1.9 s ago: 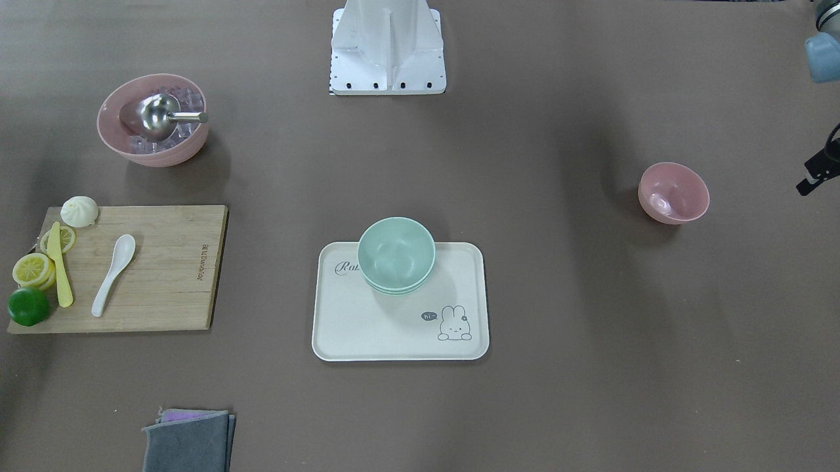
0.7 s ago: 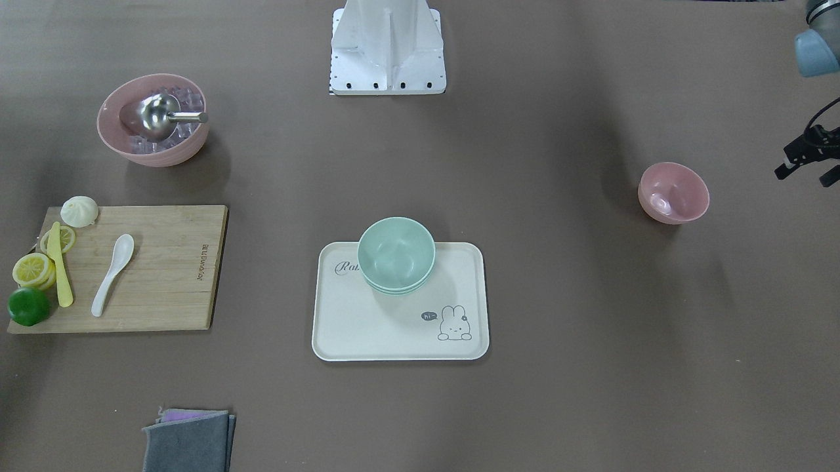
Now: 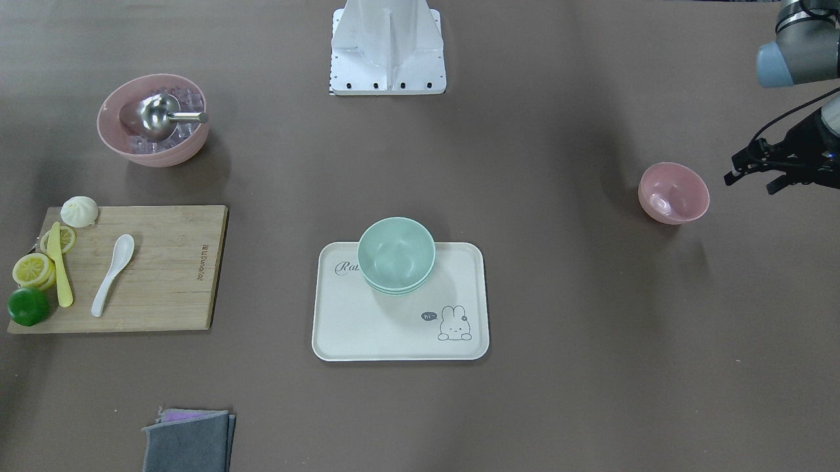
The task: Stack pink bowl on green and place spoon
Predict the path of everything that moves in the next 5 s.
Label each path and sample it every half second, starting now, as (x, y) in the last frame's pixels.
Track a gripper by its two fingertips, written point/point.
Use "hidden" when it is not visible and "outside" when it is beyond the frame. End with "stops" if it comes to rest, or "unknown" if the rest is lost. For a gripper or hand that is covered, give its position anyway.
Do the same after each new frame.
small pink bowl: (673, 193) (673, 193) (673, 193) (673, 193) (673, 193) (667, 195) (659, 198) (598, 204) (510, 212) (430, 220) (409, 226)
robot's left gripper: (768, 191)/(728, 182) (751, 193)/(711, 185) (745, 195)/(706, 186) (733, 199)/(695, 190) (721, 203)/(689, 196) (706, 202)/(695, 200) (687, 204)/(686, 204) (620, 217)/(618, 217) (525, 220)/(523, 220) (466, 224)/(464, 223) (436, 230)/(434, 229)
robot's right gripper: outside outside outside (7, 245)/outside (24, 246)/outside (29, 246)/outside (31, 247)/outside (75, 254)/(22, 264) (121, 263)/(73, 268) (133, 272)/(86, 275) (137, 275)/(89, 278)

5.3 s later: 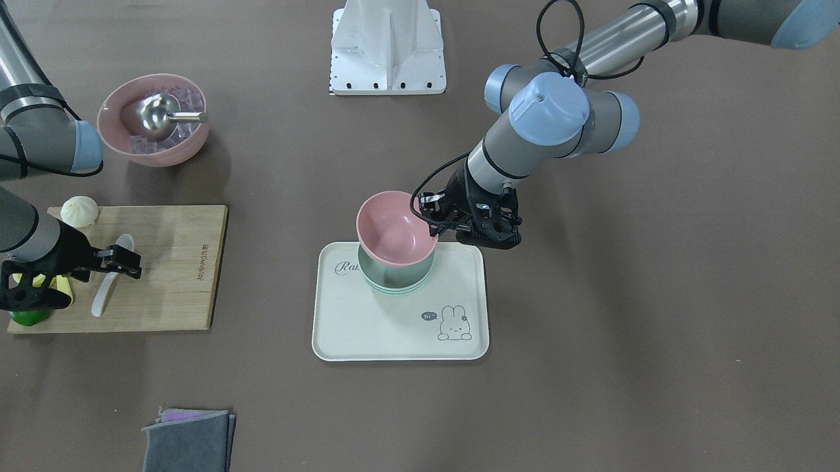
small pink bowl: (398, 229) (398, 236) (398, 243) stops
white spoon: (114, 271) (117, 271) (119, 271) (156, 266) (227, 256) (298, 246) (344, 241) (363, 242) (375, 250) (382, 263) (387, 273)
robot's left gripper: (436, 232)/(434, 231) (453, 237)/(422, 233) (462, 236)/(416, 229) (462, 235)/(416, 229) (498, 221)/(453, 213) (604, 195)/(562, 183) (653, 190)/(611, 176) (654, 191)/(611, 177) (654, 192)/(612, 178) (687, 192)/(644, 179) (768, 176)/(722, 163)
robot's right gripper: (138, 275)/(90, 278) (137, 276)/(91, 278) (131, 280)/(114, 280) (132, 281)/(122, 281) (171, 285)/(161, 285) (288, 269)/(279, 267) (366, 247)/(357, 245) (376, 253)/(367, 251) (381, 258)/(346, 249) (216, 252)/(168, 251) (17, 259)/outside

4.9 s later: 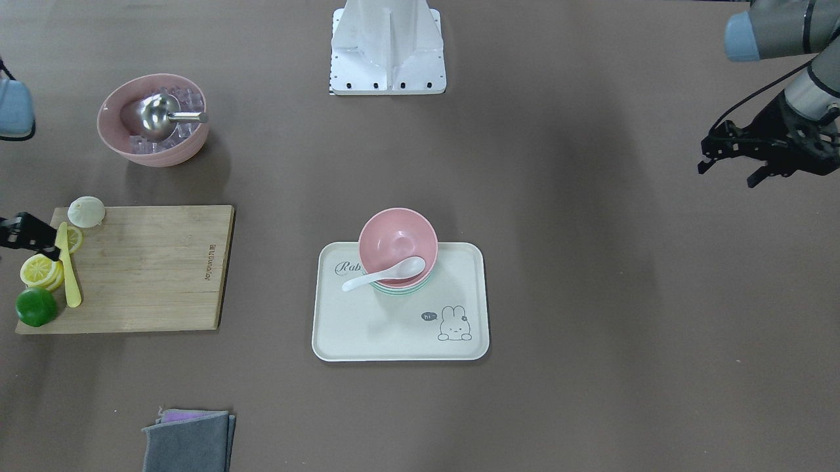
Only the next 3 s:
robot's left gripper: (744, 185)/(698, 172) (797, 159)/(751, 148) (800, 159)/(755, 150) (800, 161)/(755, 151) (800, 163)/(754, 153) (802, 167)/(756, 157) (802, 176)/(756, 166)
robot's right gripper: (66, 257)/(11, 264) outside outside stops

